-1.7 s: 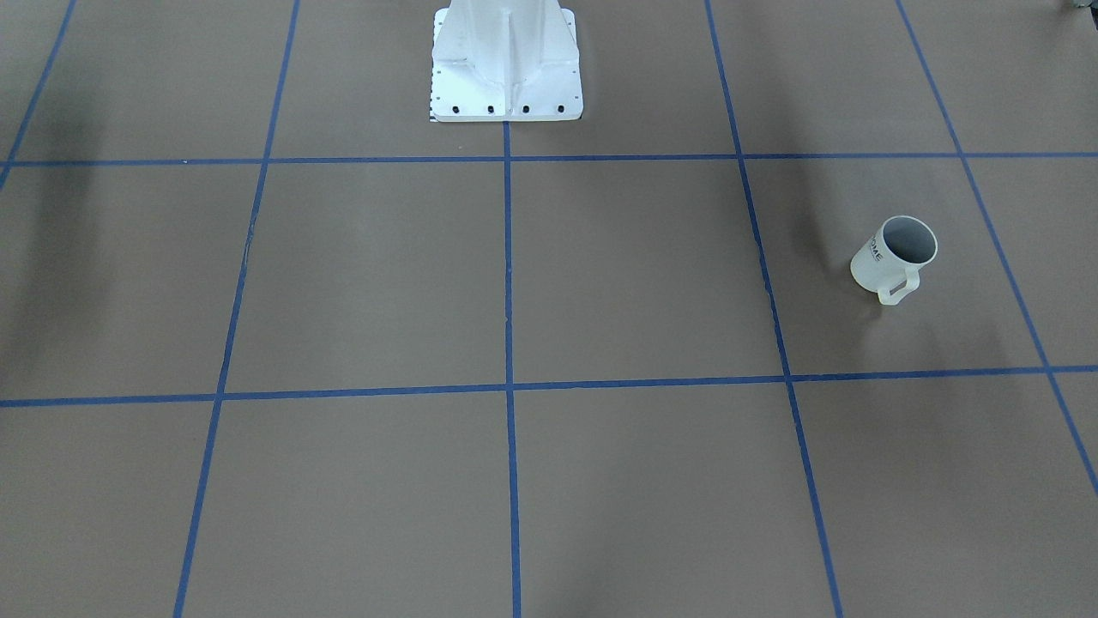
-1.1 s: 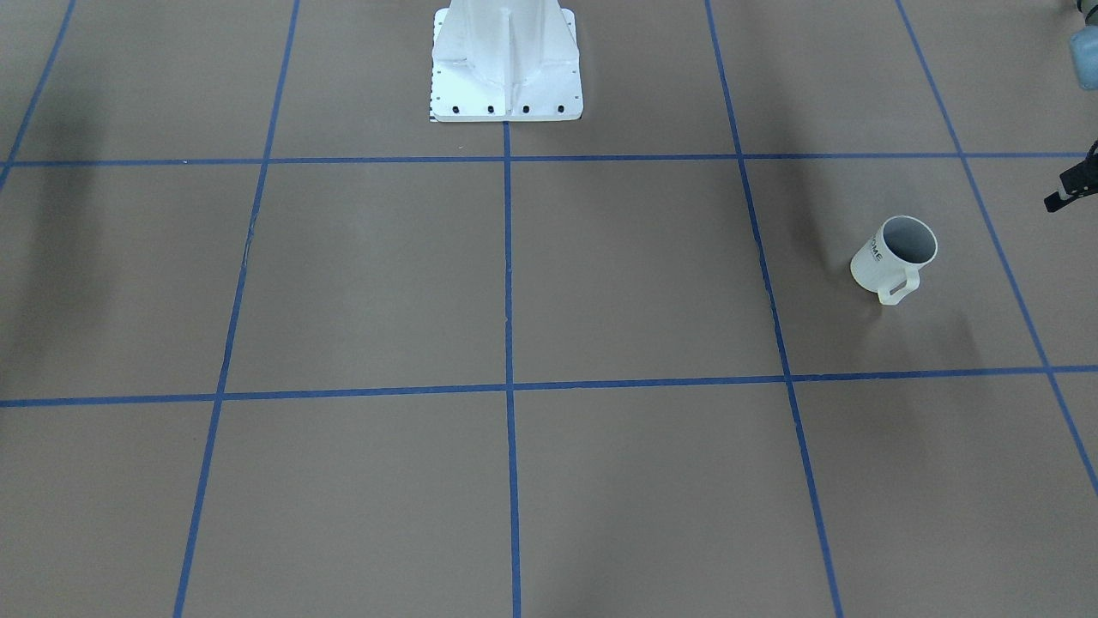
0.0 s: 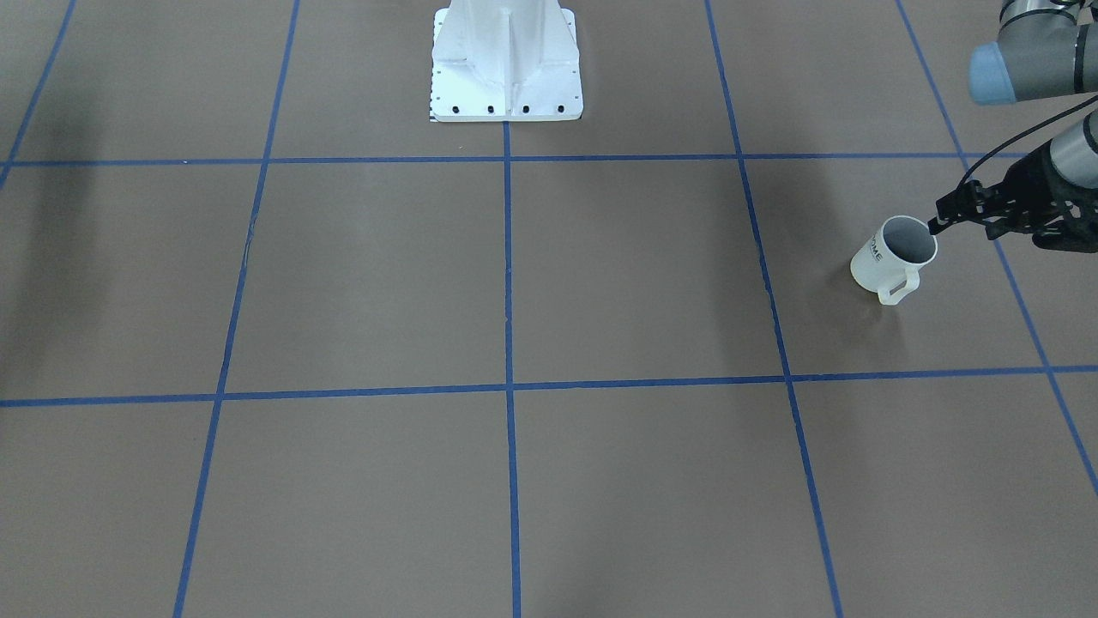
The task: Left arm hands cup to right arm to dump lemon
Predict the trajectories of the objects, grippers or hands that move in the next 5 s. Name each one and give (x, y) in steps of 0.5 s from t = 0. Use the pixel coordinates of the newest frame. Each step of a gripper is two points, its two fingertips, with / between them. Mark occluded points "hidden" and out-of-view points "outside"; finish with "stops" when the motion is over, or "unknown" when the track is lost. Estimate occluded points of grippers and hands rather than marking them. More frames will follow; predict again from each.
white mug: (894, 259) (894, 259) (881, 260) (861, 260) (830, 264) (700, 293) (625, 308) (564, 318) (535, 318) (509, 311) (488, 294)
yellow-green lemon: hidden hidden hidden hidden hidden hidden hidden (560, 322) (534, 322) (511, 315) (490, 298)
robot's left gripper: (990, 236)/(936, 231) (966, 243)/(913, 239) (936, 254)/(904, 251) (905, 246)/(902, 246) (854, 262)/(851, 261) (745, 277)/(743, 278) (647, 289)/(644, 290) (585, 296)/(582, 297) (550, 291)/(548, 293) (523, 302)/(521, 304) (498, 287)/(496, 289)
robot's right gripper: outside outside outside outside outside outside (112, 261)/(48, 294) (226, 271)/(162, 306) (369, 248)/(310, 283) (455, 228)/(395, 256) (488, 219)/(424, 240)

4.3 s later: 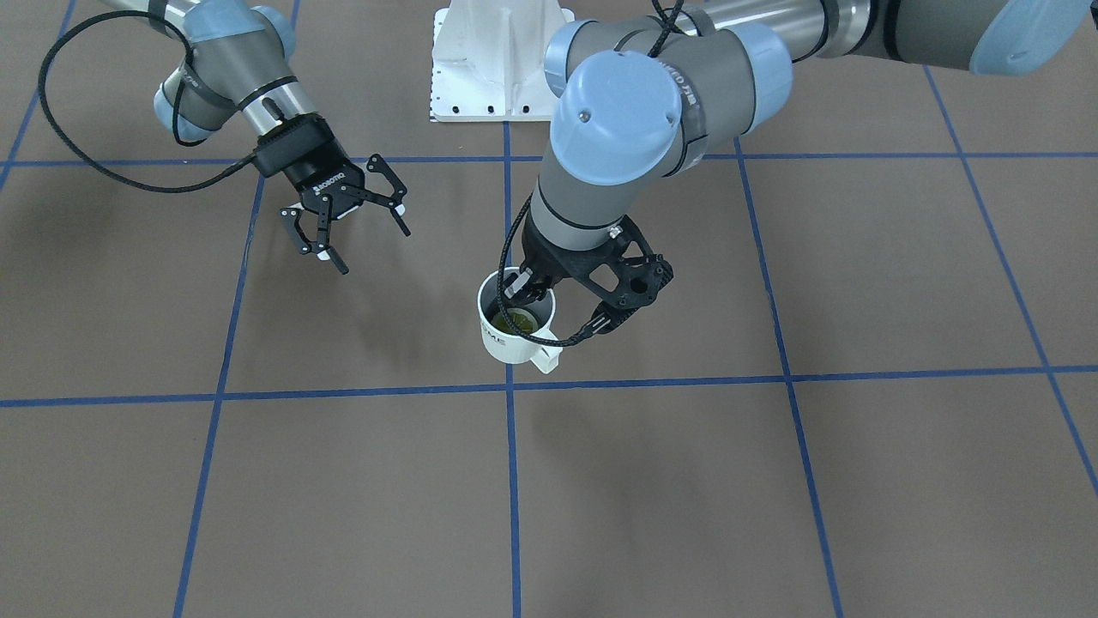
white mug: (516, 318) (496, 300) (475, 283) (463, 270) (457, 259) (449, 246) (442, 234) (436, 223) stops
yellow-green lemon: (518, 321) (498, 304) (477, 287) (464, 274) (459, 263) (451, 249) (444, 236) (439, 227) stops
robot's left gripper: (533, 299)/(531, 301) (506, 294)/(504, 296) (491, 265)/(489, 267) (484, 242)/(482, 244) (476, 229)/(473, 231) (466, 214)/(464, 216) (460, 205)/(458, 207) (456, 199)/(453, 201) (455, 197)/(452, 199) (454, 196)/(452, 198) (464, 175)/(432, 199)
robot's right gripper: (428, 234)/(370, 267) (484, 220)/(422, 242) (483, 222)/(417, 241) (476, 224)/(408, 241) (474, 226)/(406, 243) (472, 230)/(404, 246) stops

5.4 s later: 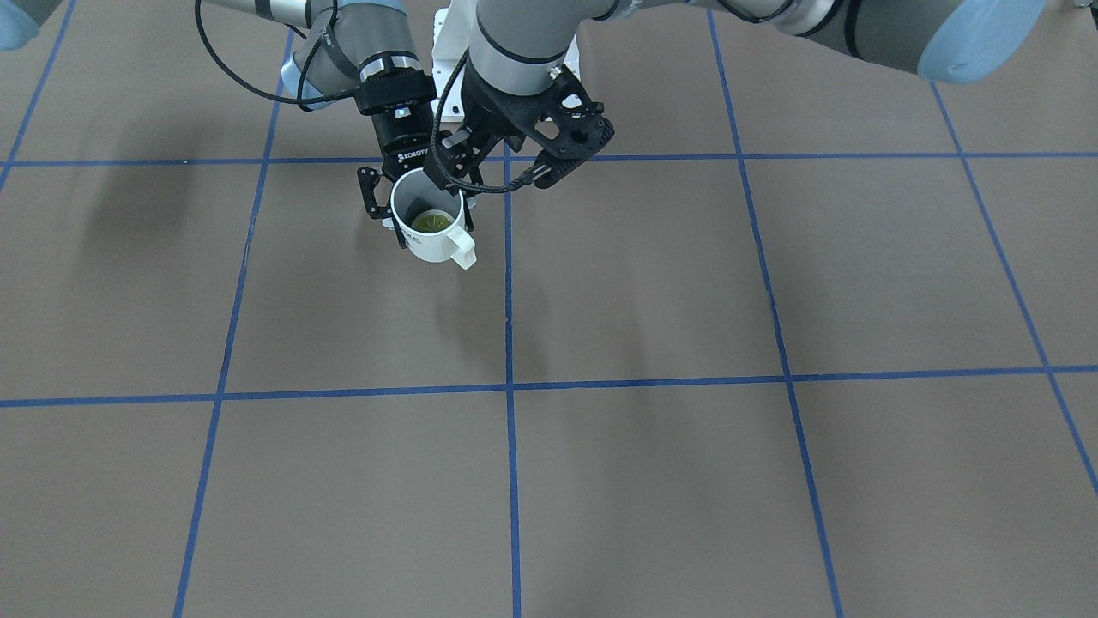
white mug: (431, 218) (347, 237) (247, 255) (144, 275) (41, 294) hidden hidden hidden hidden hidden hidden
yellow-green lemon: (432, 221) (352, 243) hidden hidden hidden hidden hidden hidden hidden hidden hidden
robot's left gripper: (505, 148)/(446, 186) (542, 166)/(486, 206) (550, 172)/(495, 213) (551, 174)/(497, 215) (552, 175)/(497, 216) (551, 174)/(497, 215) (550, 173)/(495, 214) (547, 171)/(492, 211) stops
robot's right gripper: (466, 234)/(406, 249) (397, 251)/(332, 268) (265, 304)/(196, 314) (167, 324)/(98, 330) (76, 313)/(12, 319) outside outside outside outside outside outside

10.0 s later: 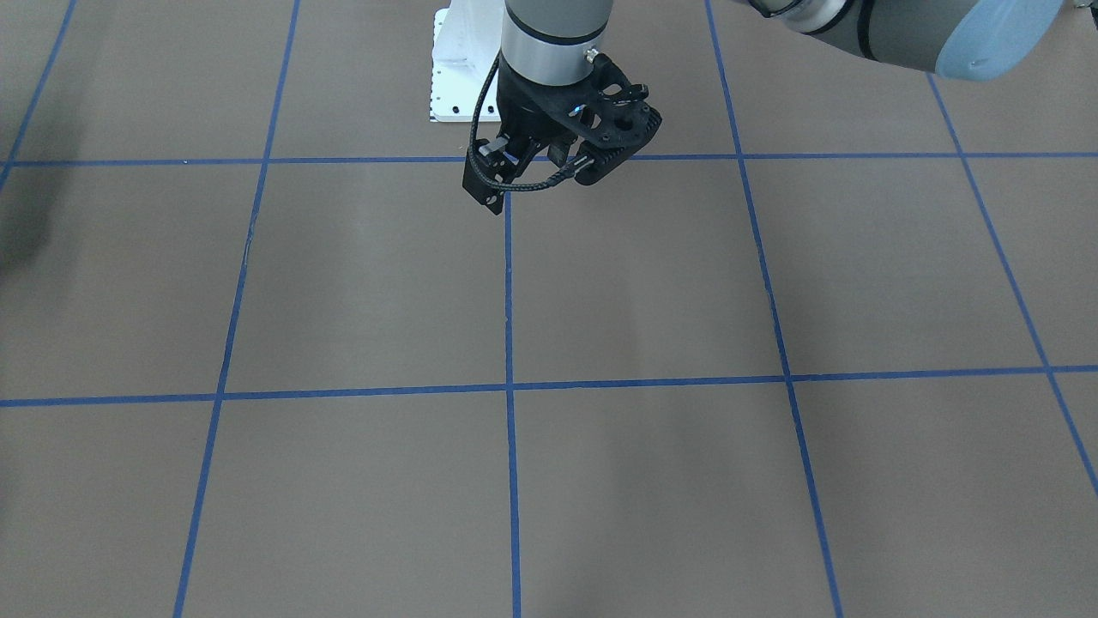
white mug: hidden hidden hidden (290, 413) (362, 371) (420, 337) (436, 324) (453, 312) (461, 306) stops
robot's left gripper: (553, 163)/(494, 205) (565, 180)/(502, 220) (572, 200)/(508, 240) (564, 228)/(499, 267) (548, 248)/(481, 287) (542, 277)/(472, 317) (519, 260)/(451, 298) (510, 250)/(445, 285) (505, 257)/(455, 286) (506, 264)/(470, 286) (503, 266)/(473, 283)
robot's right gripper: outside outside (171, 465)/(121, 472) (347, 418)/(290, 427) (413, 377)/(353, 387) (459, 351)/(398, 358) (484, 327)/(422, 333) stops

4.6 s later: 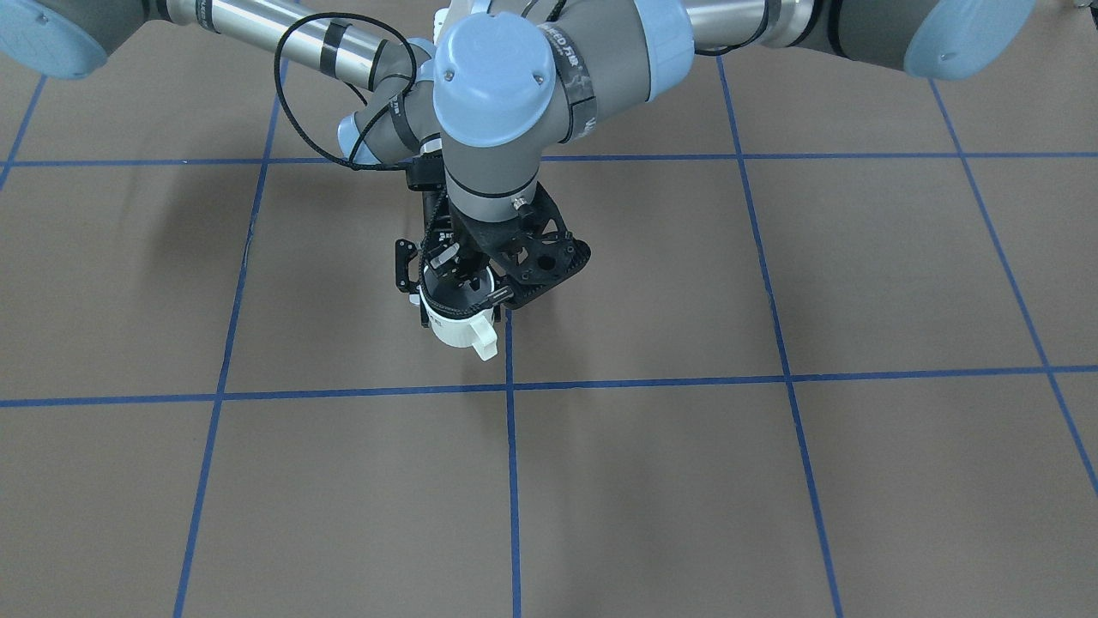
white mug: (461, 306) (462, 306) (463, 306) (462, 305) (460, 305) (458, 304) (461, 305) (572, 300) (699, 294) (823, 287) (896, 263)
robot's left gripper: (507, 265)/(470, 285) (502, 266)/(472, 283) (496, 267)/(476, 279) (489, 272)/(485, 274) (486, 270)/(483, 272) (485, 268)/(481, 270) (494, 265)/(490, 266) (570, 271)/(566, 273) (731, 273)/(728, 274) (858, 267)/(855, 268) (937, 249)/(933, 250)
robot's right gripper: (490, 324)/(426, 328) (493, 323)/(428, 328) (494, 323)/(429, 328) (494, 322)/(422, 327) (496, 318)/(422, 324) (498, 313)/(425, 320) (491, 314)/(420, 320) (478, 317)/(406, 327) (428, 340)/(355, 356) (331, 385)/(256, 406) (207, 403)/(126, 426)

